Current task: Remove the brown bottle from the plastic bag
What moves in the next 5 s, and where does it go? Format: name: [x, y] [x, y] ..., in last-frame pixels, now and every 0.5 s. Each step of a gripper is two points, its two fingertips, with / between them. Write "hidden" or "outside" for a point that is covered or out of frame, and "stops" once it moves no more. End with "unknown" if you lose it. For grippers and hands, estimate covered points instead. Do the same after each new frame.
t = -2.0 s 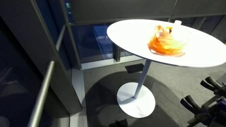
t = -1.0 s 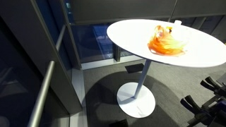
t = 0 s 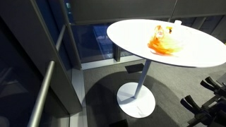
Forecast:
gripper: outside outside outside outside outside outside [190, 2]/[176, 1] [180, 14]/[166, 13] [172, 21]/[159, 21] [168, 25]/[155, 25] [169, 24]/[156, 25]

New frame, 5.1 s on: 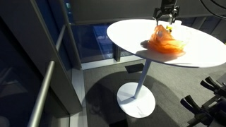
brown bottle with yellow cap: [166, 35] [166, 35] [166, 35] [166, 35] [166, 35] [167, 35] [167, 33] [169, 25] [173, 14] [174, 14] [169, 20]
gripper: [170, 25]/[157, 25] [172, 26]/[159, 27] [176, 26]/[162, 27] [178, 26]/[164, 27] [178, 26]/[164, 27] [175, 28]/[166, 28] [174, 28]/[168, 28] [176, 19]/[169, 19] [182, 7]/[175, 7] [182, 8]/[175, 8] [177, 15]/[170, 15]

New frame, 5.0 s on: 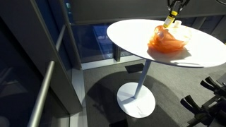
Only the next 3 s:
brown bottle with yellow cap: [169, 20] [168, 25] [168, 28] [168, 30] stops
gripper: [177, 15]/[170, 15] [174, 20]/[168, 20] [174, 23]/[168, 23] [178, 21]/[166, 22] [178, 16]/[165, 17] [182, 9]/[168, 10] outside

